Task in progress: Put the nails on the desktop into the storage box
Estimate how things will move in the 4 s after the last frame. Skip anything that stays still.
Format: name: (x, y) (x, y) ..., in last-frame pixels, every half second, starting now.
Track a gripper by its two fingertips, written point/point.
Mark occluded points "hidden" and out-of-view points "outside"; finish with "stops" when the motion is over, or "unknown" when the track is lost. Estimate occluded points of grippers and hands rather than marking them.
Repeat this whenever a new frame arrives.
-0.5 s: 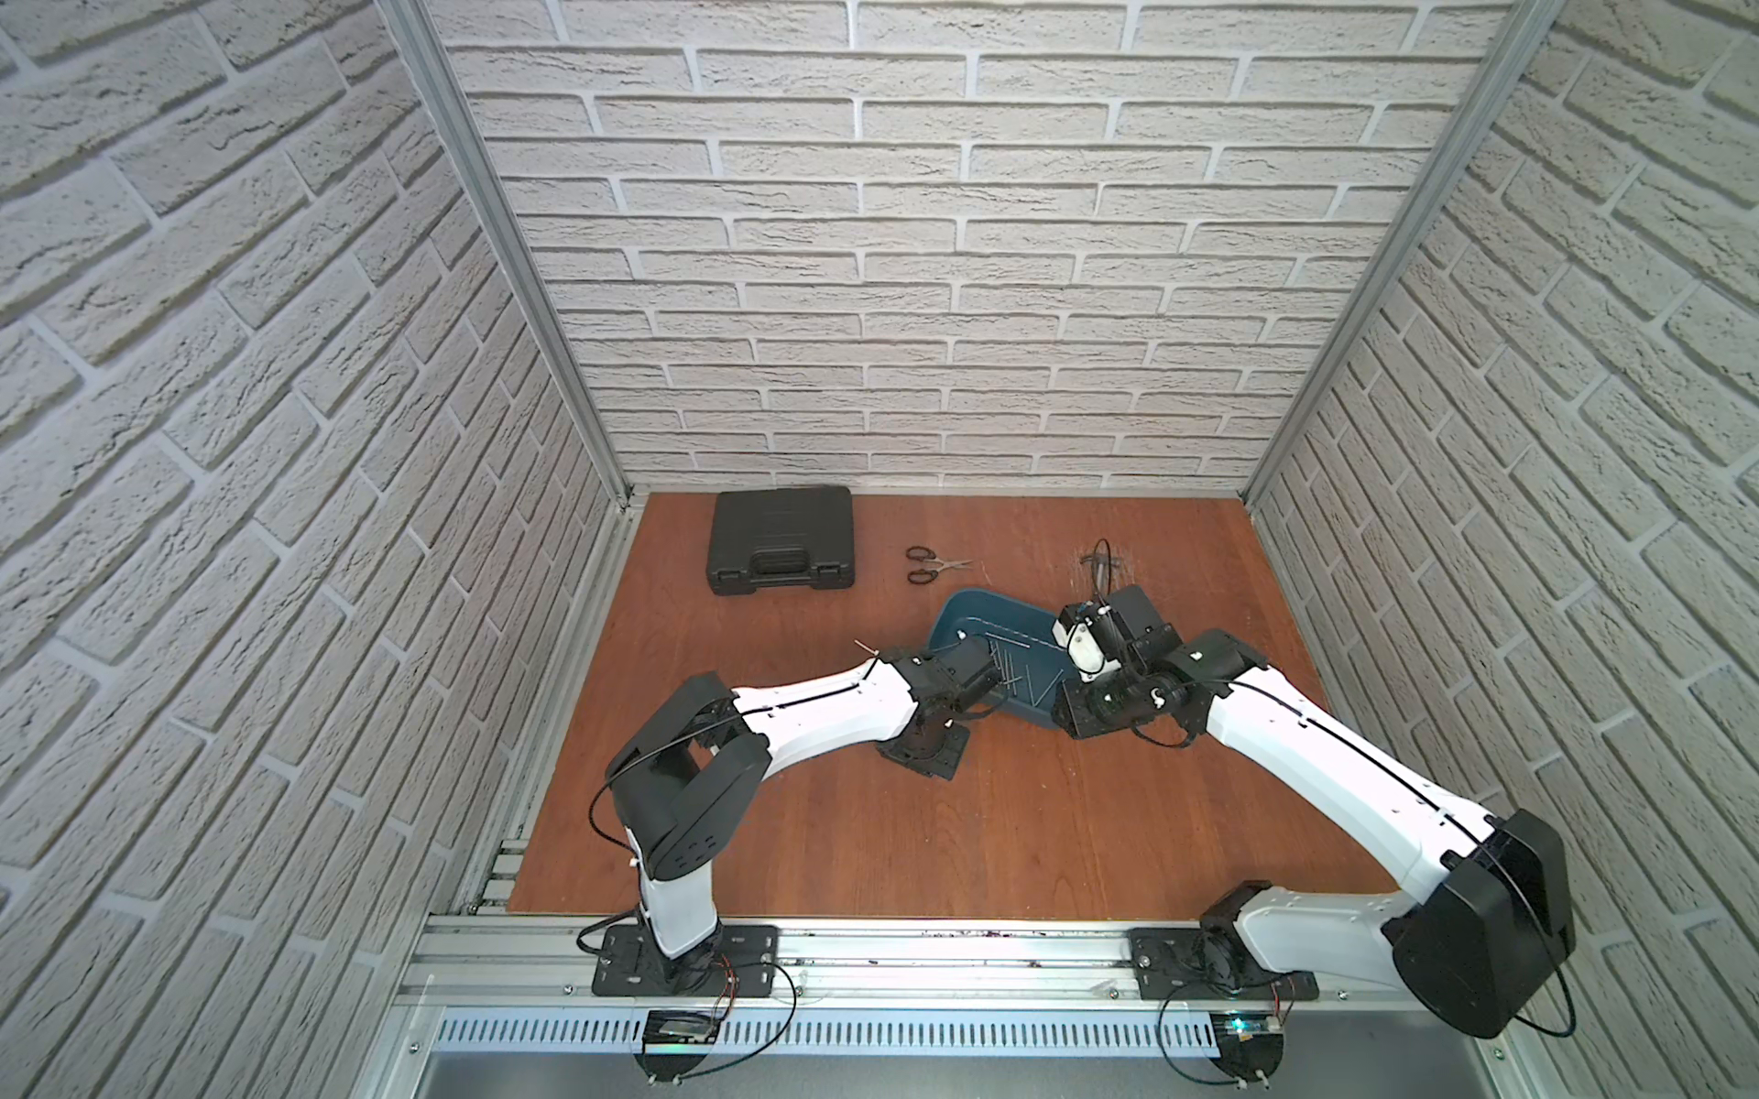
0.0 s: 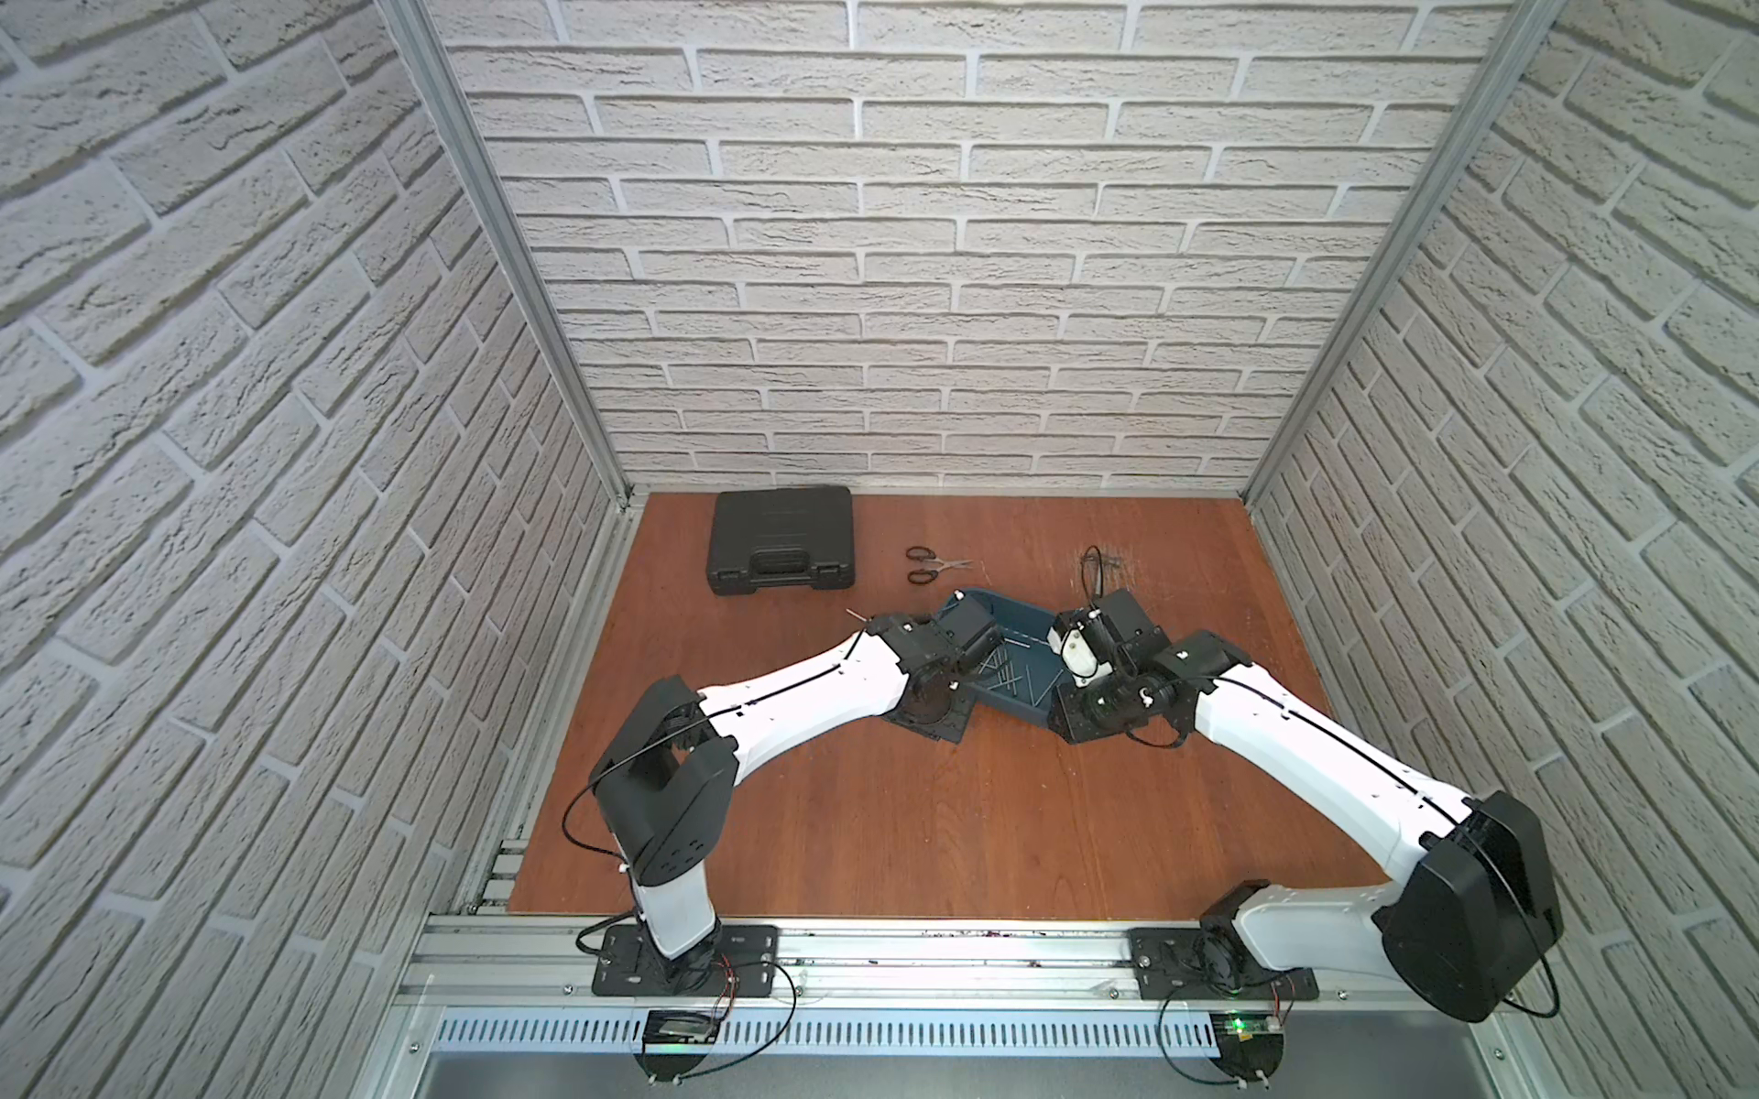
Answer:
left gripper: (970, 613)/(981, 621) (953, 566)/(965, 573) (935, 518)/(950, 525) (907, 484)/(924, 489) (838, 501)/(857, 505) (768, 525)/(787, 528) (696, 562)/(713, 562) (675, 595)/(692, 595) (676, 604)/(692, 604)
right gripper: (1053, 632)/(1066, 618) (1060, 626)/(1075, 613) (1068, 620)/(1084, 608) (1079, 602)/(1097, 591) (1104, 533)/(1124, 526) (1135, 517)/(1156, 512) (1176, 578)/(1196, 578) (1176, 600)/(1197, 600) (1174, 600)/(1196, 600)

